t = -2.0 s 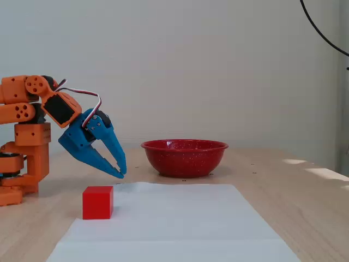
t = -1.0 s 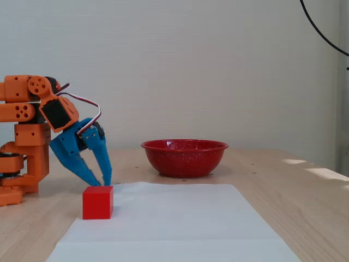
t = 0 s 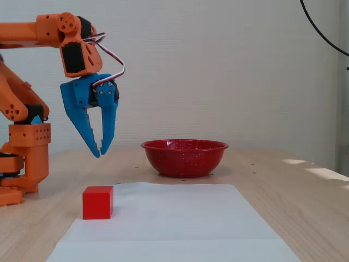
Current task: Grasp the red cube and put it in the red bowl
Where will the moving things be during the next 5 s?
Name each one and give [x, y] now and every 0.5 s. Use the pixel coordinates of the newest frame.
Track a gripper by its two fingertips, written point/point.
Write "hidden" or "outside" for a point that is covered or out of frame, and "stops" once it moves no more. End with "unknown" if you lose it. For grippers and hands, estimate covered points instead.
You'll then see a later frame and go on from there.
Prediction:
red cube: [98, 202] [98, 202] [98, 202] [98, 202] [98, 202] [98, 202] [98, 202] [97, 200] [96, 197] [93, 194] [84, 191]
blue gripper: [98, 157]/[103, 154] [88, 161]/[94, 159] [82, 166]/[112, 163] [77, 172]/[130, 167] [76, 181]/[146, 170] [75, 197]/[148, 184] [75, 210]/[149, 197] [77, 213]/[138, 204] [80, 214]/[124, 210] [80, 213]/[111, 213] [70, 208]/[99, 211]

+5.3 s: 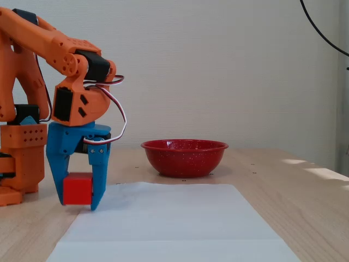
red cube: [79, 188] [118, 137] [155, 96] [170, 88] [178, 120] hidden hidden hidden hidden hidden hidden
blue gripper: [63, 205]/[93, 210] [107, 156]/[136, 155] [147, 116]/[172, 111] [165, 105]/[183, 97] [173, 133]/[190, 123] [170, 126]/[183, 117] [164, 108]/[172, 102] [158, 91]/[161, 86] [157, 114]/[159, 108] [158, 130]/[158, 124] [141, 156]/[142, 150]

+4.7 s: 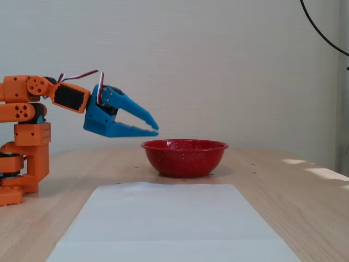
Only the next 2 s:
blue gripper: [158, 134]/[158, 129] [129, 170]/[131, 165] [123, 177]/[126, 172] stops

